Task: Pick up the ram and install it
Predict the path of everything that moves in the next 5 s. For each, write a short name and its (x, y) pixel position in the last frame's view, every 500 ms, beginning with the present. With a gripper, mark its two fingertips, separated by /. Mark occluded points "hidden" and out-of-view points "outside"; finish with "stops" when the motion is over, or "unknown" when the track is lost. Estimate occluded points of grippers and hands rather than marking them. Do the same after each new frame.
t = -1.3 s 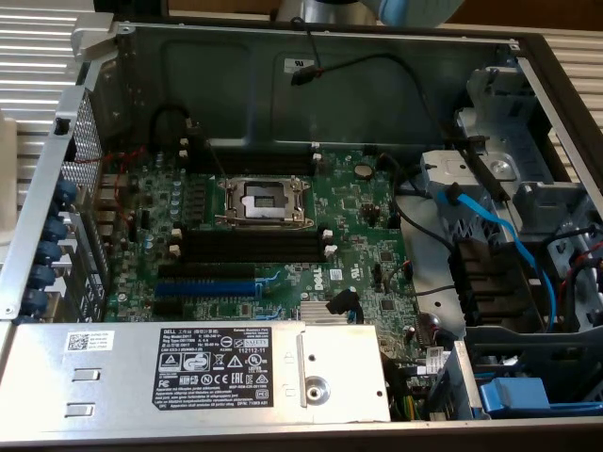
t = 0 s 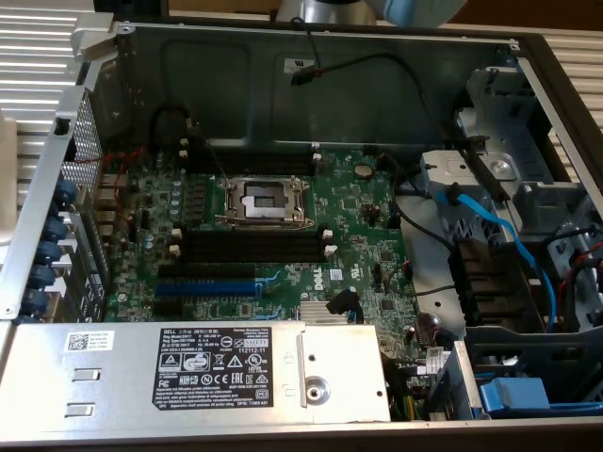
green RAM stick: hidden hidden hidden (8, 31) (13, 29) (22, 27) (47, 29) (75, 32) (106, 34) (137, 35) (169, 36)
gripper: outside outside outside outside outside outside outside (54, 36)/(54, 37) (102, 37)/(103, 38) (169, 37)/(170, 39) (186, 37)/(187, 38)

